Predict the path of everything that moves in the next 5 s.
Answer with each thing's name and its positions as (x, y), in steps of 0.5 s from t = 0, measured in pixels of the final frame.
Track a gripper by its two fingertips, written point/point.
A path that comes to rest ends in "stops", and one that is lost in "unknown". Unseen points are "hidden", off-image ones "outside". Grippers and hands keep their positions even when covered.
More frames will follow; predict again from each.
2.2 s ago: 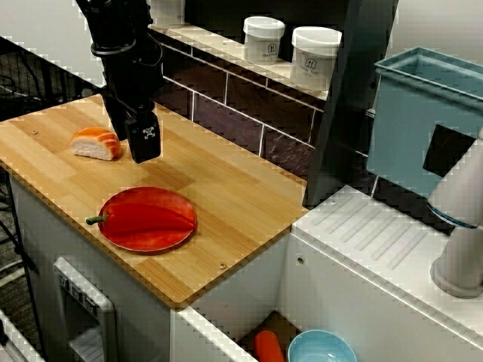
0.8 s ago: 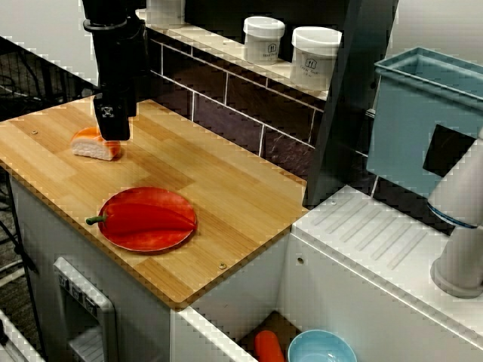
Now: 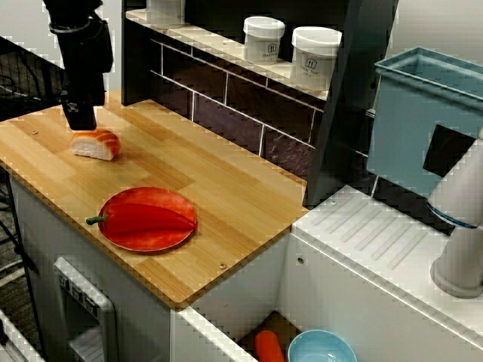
salmon sushi piece: (96, 143) (96, 143) (96, 143) (96, 142) (97, 141) (109, 131) (142, 134) (175, 143) (191, 156) (193, 171) (192, 175)
black robot gripper: (83, 128)/(82, 109) (82, 139)/(82, 119) (83, 150)/(83, 129) (84, 152)/(84, 135) (87, 150)/(86, 137) (99, 142)/(98, 129) (132, 146)/(130, 134) (166, 157)/(164, 143) (182, 169)/(181, 156) (185, 184)/(184, 168) (178, 178)/(175, 154)

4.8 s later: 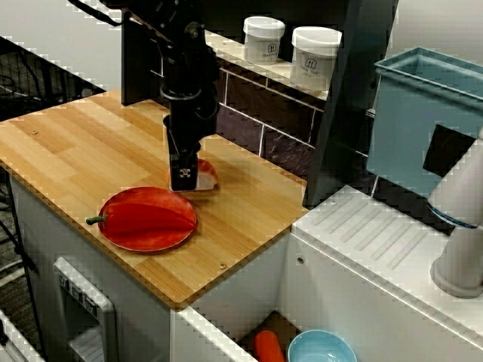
black robot gripper: (183, 189)/(182, 164) (168, 162)/(162, 140) (148, 150)/(133, 129) (128, 156)/(110, 136) (119, 171)/(100, 149) (115, 180)/(97, 156) (121, 155)/(103, 134) (127, 129)/(110, 112) (132, 129)/(117, 111) (133, 151)/(121, 129) (134, 173)/(125, 147)

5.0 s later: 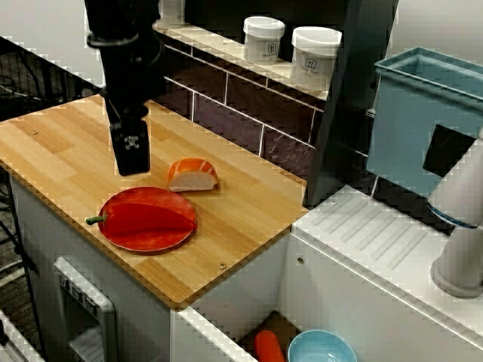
red chili pepper: (142, 219) (142, 219) (142, 219) (142, 219) (142, 219) (142, 219) (141, 219) (139, 221) (137, 188) (136, 147) (135, 105)
black robot gripper: (134, 173)/(125, 147) (139, 198)/(129, 171) (140, 214)/(132, 190) (139, 213)/(129, 186) (141, 217)/(128, 186) (148, 226)/(134, 195) (147, 236)/(135, 207) (142, 239)/(134, 218) (141, 206)/(132, 188) (142, 163)/(130, 147) (142, 120)/(128, 106)

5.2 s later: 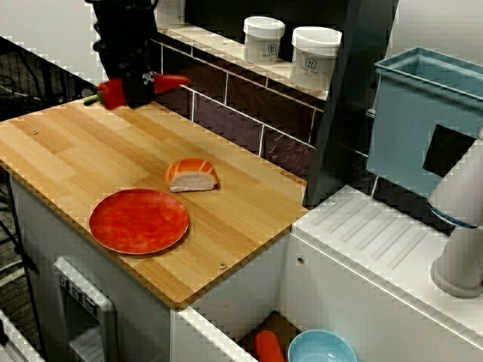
red chili pepper: (134, 89) (126, 79) (115, 79) (104, 86) (101, 105) (100, 127) (100, 149) stops
black robot gripper: (142, 103)/(127, 90) (135, 101)/(119, 86) (122, 96)/(107, 83) (110, 99)/(95, 87) (109, 111)/(91, 98) (109, 124)/(89, 109) (110, 137)/(86, 120) (125, 135)/(100, 119) (142, 139)/(118, 122) (162, 150)/(141, 131) (182, 161)/(164, 140)

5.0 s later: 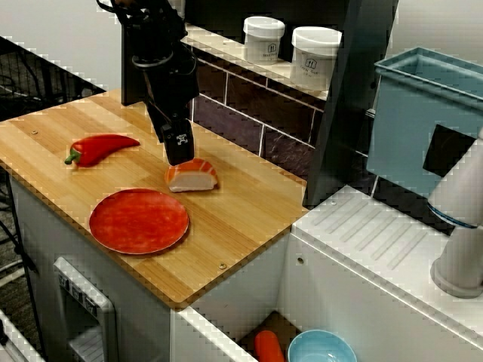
salmon sushi piece: (192, 175) (191, 174) (191, 174) (189, 173) (176, 156) (155, 123) (128, 132) (118, 164) (126, 195) (134, 208) (134, 209)
black robot gripper: (182, 161)/(164, 140) (187, 169)/(171, 150) (192, 176)/(178, 159) (194, 182)/(182, 166) (180, 164)/(167, 150) (158, 131)/(145, 117) (128, 140)/(117, 127) (116, 173)/(106, 159) (123, 207)/(114, 190) (130, 217)/(119, 193) (125, 196)/(111, 171)

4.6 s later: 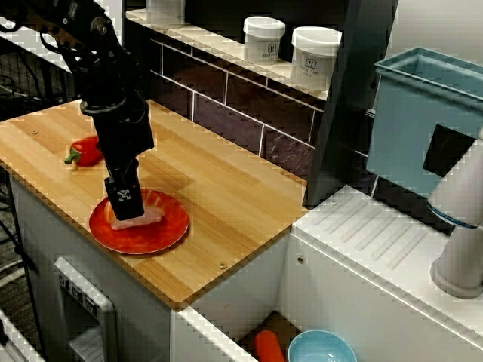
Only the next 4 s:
red chili pepper: (100, 149) (100, 149) (100, 149) (100, 149) (100, 149) (100, 149) (100, 151) (99, 148) (103, 134)
black robot gripper: (131, 217)/(118, 191) (124, 191)/(109, 166) (118, 137)/(97, 123) (115, 137)/(91, 124) (110, 145)/(84, 132) (105, 151)/(79, 137) (101, 160)/(85, 147) (99, 157)/(84, 145) (103, 144)/(88, 130)

